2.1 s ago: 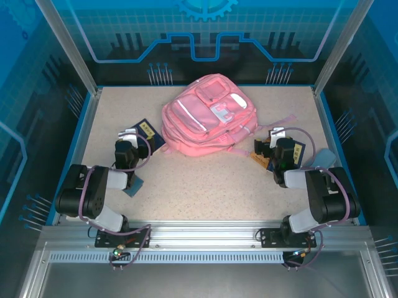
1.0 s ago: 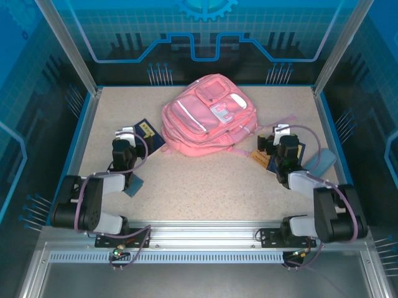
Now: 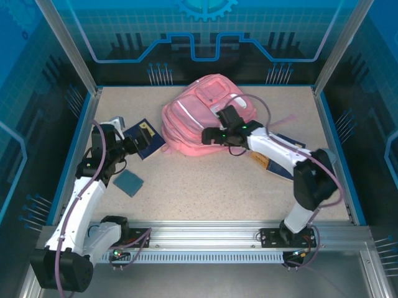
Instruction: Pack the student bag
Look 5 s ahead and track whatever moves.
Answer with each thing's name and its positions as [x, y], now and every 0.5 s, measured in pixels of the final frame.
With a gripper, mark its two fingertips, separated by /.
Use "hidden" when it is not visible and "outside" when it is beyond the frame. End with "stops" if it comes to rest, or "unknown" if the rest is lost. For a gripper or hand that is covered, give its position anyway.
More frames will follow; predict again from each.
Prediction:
pink backpack: [209, 116] [209, 117] [211, 123] [216, 140] [216, 140] [202, 144] [193, 147] stops
navy book with yellow label: [144, 138] [144, 138] [144, 138] [144, 138] [144, 138] [138, 141] [134, 143] stops
robot's left gripper: [128, 141]/[147, 133] [130, 143]/[149, 135] [130, 144]/[149, 137] [153, 145]/[171, 140] [198, 136]/[210, 134] [188, 150]/[200, 148] [183, 148]/[198, 149] [212, 153]/[222, 158] [208, 158]/[217, 164] [207, 158]/[215, 165] [210, 155]/[211, 156]
robot's right gripper: [207, 138]/[227, 139] [173, 124]/[192, 123] [182, 148]/[198, 142] [208, 152]/[227, 150] [238, 144]/[255, 152] [222, 139]/[236, 145] [227, 132]/[244, 138] [254, 142]/[271, 152] [255, 143]/[271, 154] stops

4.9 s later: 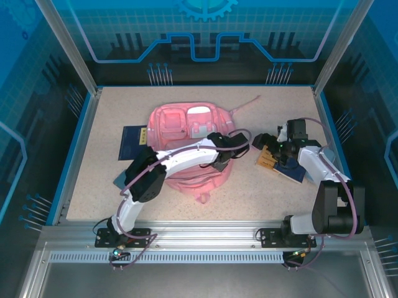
pink backpack: [192, 147] [192, 145] [191, 144] [190, 142] stops
robot's left gripper: [211, 158]/[212, 159] [198, 145]/[199, 146] [193, 141]/[194, 142] [187, 138]/[188, 139] [187, 139]/[188, 139] [185, 137]/[186, 137] [183, 136]/[184, 136] [183, 135]/[184, 136] [183, 136]/[184, 136] stops
robot's right gripper: [254, 144]/[270, 155] [240, 145]/[250, 146] [231, 143]/[236, 143] [230, 140]/[233, 139] [229, 139]/[233, 138] [229, 139]/[234, 135] [225, 141]/[229, 138] [222, 140]/[225, 138] [223, 139]/[223, 139] [223, 141]/[224, 141] [218, 157]/[218, 157]

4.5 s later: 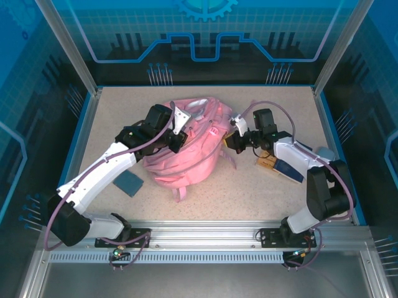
pink backpack: [188, 141] [189, 140] [190, 139] [190, 139] [193, 136] [204, 132] [206, 131] [206, 132] [205, 132] [201, 130] [194, 127]
robot's left gripper: [184, 135]/[185, 136] [186, 135]/[187, 136] [188, 134]/[189, 134] [188, 134]/[189, 134] [193, 132]/[194, 132] [214, 132]/[215, 132] [200, 127]/[212, 128] [175, 144]/[193, 142] [167, 149]/[188, 145] [177, 154]/[190, 150] [183, 159]/[196, 157]
robot's right gripper: [223, 141]/[224, 141] [218, 157]/[218, 157] [219, 156]/[227, 150] [218, 151]/[220, 150] [220, 154]/[221, 153] [214, 167]/[214, 167] [220, 161]/[232, 159] [224, 152]/[234, 158] [222, 156]/[229, 162] [213, 149]/[214, 149] [198, 137]/[198, 137]

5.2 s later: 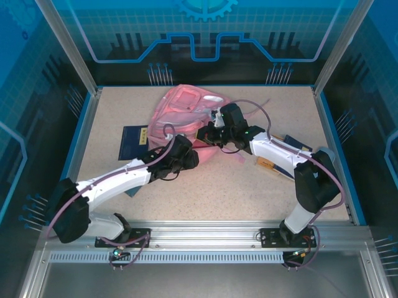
pink backpack: [191, 125] [190, 125] [190, 125] [189, 125] [189, 125] [197, 127] [206, 128] [214, 129] stops
robot's left gripper: [185, 159]/[194, 158] [184, 155]/[193, 154] [184, 153]/[189, 152] [184, 153]/[186, 152] [182, 152]/[183, 152] [173, 156]/[173, 156] [193, 161]/[193, 161] [222, 163]/[222, 163] [222, 164]/[222, 164] [218, 165]/[218, 165] [195, 163]/[195, 163]
robot's right gripper: [196, 137]/[196, 137] [194, 135]/[194, 135] [193, 136]/[193, 136] [193, 137]/[193, 137] [197, 139]/[197, 140] [218, 138]/[219, 139] [224, 140]/[234, 147] [234, 157]/[245, 169] [228, 152]/[238, 166] [233, 160]/[235, 163] [244, 157]/[246, 158]

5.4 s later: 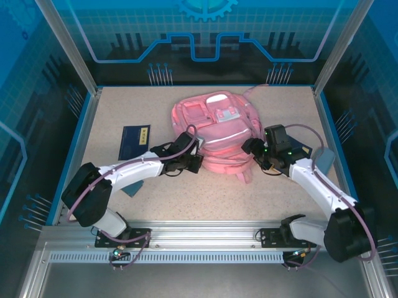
pink backpack: [218, 131] [223, 133] [223, 132] [220, 131] [215, 126] [210, 118] [207, 114] stops
navy book with yellow label: [134, 143] [134, 143] [134, 143] [134, 143] [134, 143] [134, 143] [135, 143] [148, 151] [167, 165] [169, 168] [170, 168]
navy book with yellow label: [293, 160] [304, 156] stops
orange illustrated book: [275, 155] [285, 151] stops
robot's left gripper: [199, 162]/[199, 162] [217, 166]/[217, 166] [212, 167]/[212, 167] [189, 155]/[189, 155] [177, 145]/[180, 145] [145, 138]/[159, 133] [136, 150]/[151, 142] [150, 153]/[163, 146] [174, 176]/[188, 171] [146, 166]/[162, 155] [150, 178]/[161, 168]
robot's right gripper: [245, 148]/[255, 158] [234, 158]/[242, 169] [232, 163]/[234, 165] [229, 158]/[230, 159] [220, 155]/[222, 157] [191, 137]/[197, 143] [191, 133]/[205, 140] [199, 142]/[215, 147] [206, 153]/[222, 157] [185, 164]/[196, 163] [180, 166]/[187, 165]

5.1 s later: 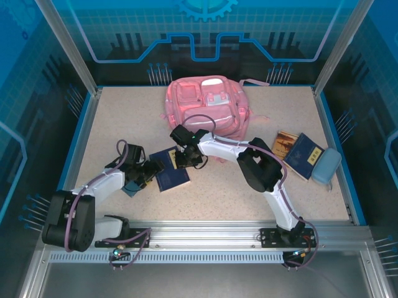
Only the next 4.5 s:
navy book with yellow label: [170, 168] [170, 168] [172, 168] [174, 165] [174, 163] [172, 149] [172, 132] [176, 119] [178, 112] [192, 121]
robot's left gripper: [151, 179]/[162, 169] [153, 179]/[162, 171] [157, 178]/[164, 171] [165, 173]/[171, 165] [168, 170]/[171, 166] [165, 159]/[166, 158] [170, 133]/[171, 132] [174, 121]/[174, 120] [175, 121]/[175, 119] [175, 134]/[176, 125]
robot's right gripper: [181, 167]/[187, 165] [181, 167]/[185, 166] [182, 167]/[185, 166] [186, 165]/[190, 165] [184, 165]/[189, 165] [186, 152]/[203, 152] [196, 138]/[207, 149] [194, 121]/[198, 137] [192, 120]/[193, 129] [199, 127]/[199, 128]

